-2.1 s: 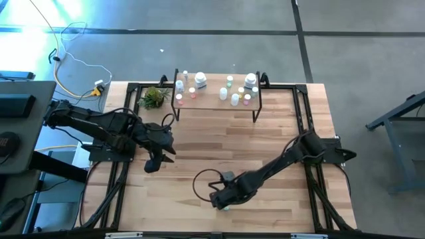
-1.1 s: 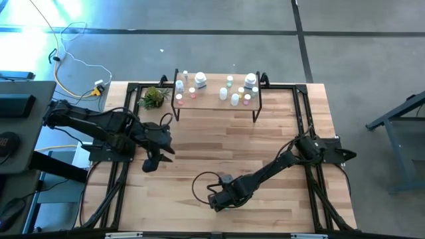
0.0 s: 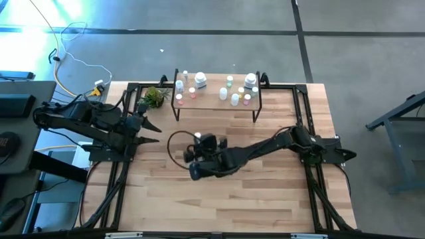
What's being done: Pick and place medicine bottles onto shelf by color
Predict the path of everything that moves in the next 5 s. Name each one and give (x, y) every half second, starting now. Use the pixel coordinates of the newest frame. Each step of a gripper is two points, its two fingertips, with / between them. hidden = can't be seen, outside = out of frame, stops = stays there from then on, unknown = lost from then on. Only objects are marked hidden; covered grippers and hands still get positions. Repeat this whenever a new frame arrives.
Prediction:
green bottle with white cap: (198, 138) (205, 115) (205, 102) (202, 98) (199, 95) (198, 98) (200, 103) (200, 104) (199, 104) (199, 100) (199, 100)
robot's left gripper: (162, 133)/(161, 141) (163, 127)/(162, 135) (163, 120)/(163, 129) (163, 119)/(163, 128) (163, 119)/(163, 128) (163, 119)/(163, 128) (163, 119)/(163, 127) (163, 114)/(163, 123) stops
robot's right gripper: (195, 138)/(198, 137) (202, 113)/(205, 112) (203, 99)/(207, 99) (196, 99)/(199, 98) (194, 97)/(197, 96) (199, 92)/(203, 92) (197, 102)/(200, 102) (199, 101)/(202, 101) (197, 101)/(200, 100) stops

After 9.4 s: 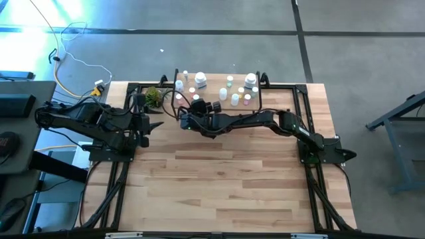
robot's left gripper: (164, 114)/(164, 122) (164, 114)/(164, 122) (164, 114)/(164, 122) (160, 122)/(160, 130) (155, 126)/(155, 134) (160, 134)/(158, 141) (166, 141)/(164, 148) (170, 144)/(168, 150) stops
robot's right gripper: (192, 102)/(200, 100) (194, 102)/(202, 100) (194, 110)/(203, 107) (196, 121)/(204, 118) (201, 110)/(210, 106) (213, 99)/(222, 95) (236, 83)/(245, 78) (266, 80)/(276, 76) (267, 99)/(274, 94) (264, 118)/(267, 111) (264, 128)/(265, 121)

